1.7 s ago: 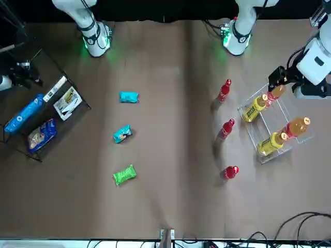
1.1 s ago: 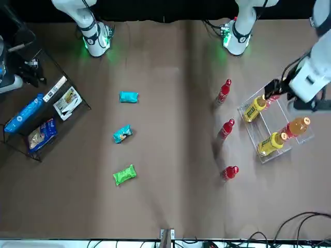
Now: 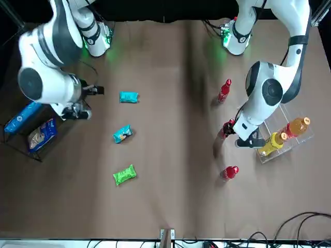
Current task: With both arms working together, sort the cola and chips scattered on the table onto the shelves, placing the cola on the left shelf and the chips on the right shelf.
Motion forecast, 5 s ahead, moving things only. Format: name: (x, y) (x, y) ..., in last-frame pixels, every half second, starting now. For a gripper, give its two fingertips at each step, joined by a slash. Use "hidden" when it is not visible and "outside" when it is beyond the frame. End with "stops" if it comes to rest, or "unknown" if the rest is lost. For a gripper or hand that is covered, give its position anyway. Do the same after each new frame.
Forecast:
red cola bottle: (230, 173) (230, 173) (230, 173) (230, 173) (230, 173) (231, 174) (232, 174) (246, 156) (272, 123) (298, 90) (302, 83)
left gripper: (91, 110)/(84, 116) (104, 116)/(94, 125) (108, 116)/(98, 127) (111, 118)/(100, 129) (114, 125)/(102, 135) (116, 134)/(104, 142) (119, 143)/(105, 149) (121, 153)/(105, 157) (119, 163)/(103, 164) (117, 177)/(105, 170) (119, 179)/(110, 171)
right gripper: (228, 133)/(240, 138) (234, 150)/(246, 156) (231, 164)/(243, 171) (230, 167)/(240, 173) (231, 167)/(240, 173) (234, 167)/(241, 173) (236, 167)/(242, 173) (253, 147)/(258, 154) (280, 113)/(286, 120) (311, 77)/(317, 84) (315, 70)/(320, 76)

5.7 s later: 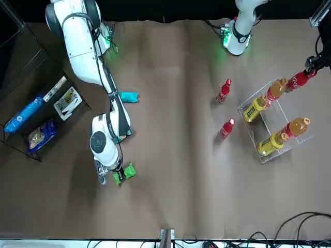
green chip bag: (125, 174) (104, 154) (83, 134) (55, 112) (12, 91) hidden hidden hidden hidden hidden hidden
red cola bottle: (298, 81) (295, 81) (292, 82) (290, 82) (291, 80) (292, 80) hidden hidden (292, 80) stops
left gripper: (123, 179)/(118, 170) (101, 160)/(96, 151) (80, 141)/(74, 131) (50, 120)/(45, 111) (7, 99)/(3, 91) outside outside outside outside (30, 113)/(23, 103) (62, 123)/(57, 111)
right gripper: (310, 70)/(314, 75) (306, 69)/(311, 75) (302, 69)/(307, 74) (300, 68)/(304, 73) (299, 66)/(306, 70) (280, 77)/(294, 79) (247, 110)/(260, 115) (232, 121)/(245, 125) (225, 125)/(237, 129) (226, 122)/(237, 126) (227, 121)/(237, 126)

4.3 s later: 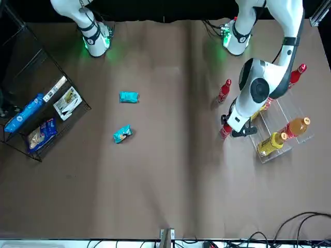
teal printed chip bag: (123, 134) (123, 134) (123, 134) (123, 134) (123, 134) (123, 134) (122, 134) (100, 124) (54, 89) (17, 67) (1, 58)
red cola bottle: (226, 130) (226, 130) (226, 130) (226, 130) (226, 130) (226, 130) (235, 127) (265, 113) (295, 98) (310, 88) (307, 94)
left gripper: (20, 110)/(11, 100) (52, 120)/(46, 108) (84, 130)/(80, 116) (107, 142)/(103, 125) (119, 143)/(115, 127) (124, 141)/(120, 128) (124, 140)/(121, 130) (101, 129)/(98, 120) (54, 95)/(50, 85) (16, 73)/(12, 65) outside
right gripper: (226, 122)/(237, 127) (226, 121)/(237, 126) (227, 120)/(237, 125) (228, 120)/(237, 125) (228, 120)/(236, 125) (229, 120)/(235, 124) (238, 116)/(244, 120) (272, 99)/(278, 105) (306, 84)/(311, 90) (323, 76)/(328, 82) (319, 82)/(324, 87)

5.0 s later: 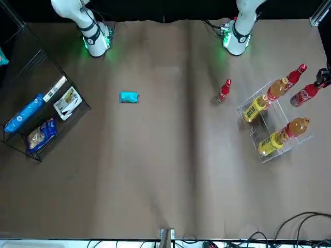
teal printed chip bag: (1, 58) (5, 68) (7, 76) stops
red cola bottle: (307, 94) (307, 95) (307, 95) (307, 95) (304, 96) (300, 96) stops
left gripper: outside outside (10, 80)/(4, 71) (23, 76)/(13, 65) (39, 79)/(27, 68) (63, 99)/(55, 85) (86, 116)/(81, 100) (101, 113)/(96, 98) (116, 110)/(112, 96) (125, 106)/(121, 93) (129, 101)/(127, 90)
right gripper: (319, 82)/(324, 87) (319, 83)/(323, 88) (319, 83)/(324, 88) (319, 82)/(323, 88) (316, 83)/(321, 89) (312, 84)/(316, 89) (308, 84)/(313, 90) (306, 83)/(314, 89) (303, 83)/(314, 88) (271, 88)/(284, 92) (232, 95)/(246, 98)

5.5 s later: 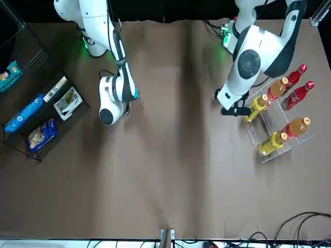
teal chip bag: (129, 95) (107, 84) (85, 74) (54, 55) (33, 45) (23, 42) (17, 43) (17, 51) (23, 56) (24, 51) (26, 51)
red cola bottle: hidden hidden (224, 92) (224, 92) (224, 92) (224, 92) (225, 92) (226, 92) (226, 95) (231, 103) (248, 106)
left gripper: (129, 99)/(127, 91) (107, 89)/(105, 81) (84, 79)/(82, 70) (53, 60)/(50, 51) (33, 50)/(29, 42) (22, 48)/(18, 40) (15, 50)/(11, 43) (16, 58)/(10, 51) (22, 63)/(16, 58) (23, 59)/(17, 54) (24, 59)/(17, 52)
right gripper: (218, 100)/(233, 101) (219, 95)/(233, 97) (220, 91)/(234, 93) (221, 89)/(234, 91) (222, 86)/(234, 88) (223, 83)/(234, 86) (225, 82)/(233, 85) (226, 82)/(232, 85) (226, 84)/(232, 87) (232, 88)/(239, 92) (251, 89)/(258, 93)

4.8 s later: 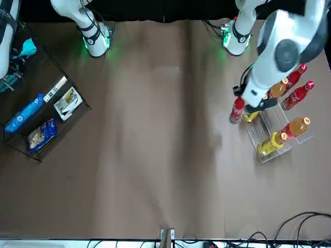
red cola bottle: (238, 108) (262, 103) (287, 98) (309, 92) (321, 88) (320, 94) (319, 100) (315, 109) (313, 112) stops
left gripper: (24, 58)/(18, 53) (24, 60)/(15, 52) (24, 63)/(11, 52) (26, 78)/(17, 67) (41, 99)/(35, 93) (46, 96)/(38, 92) (51, 93)/(41, 91) (53, 95)/(42, 93) (54, 99)/(42, 100) (55, 90)/(43, 91) (55, 88)/(42, 90)
right gripper: (239, 92)/(246, 96) (269, 85)/(275, 90) (298, 79)/(305, 84) (320, 72)/(326, 78) outside outside (330, 83)/(330, 89) (325, 94)/(330, 99) (322, 97)/(328, 102) stops

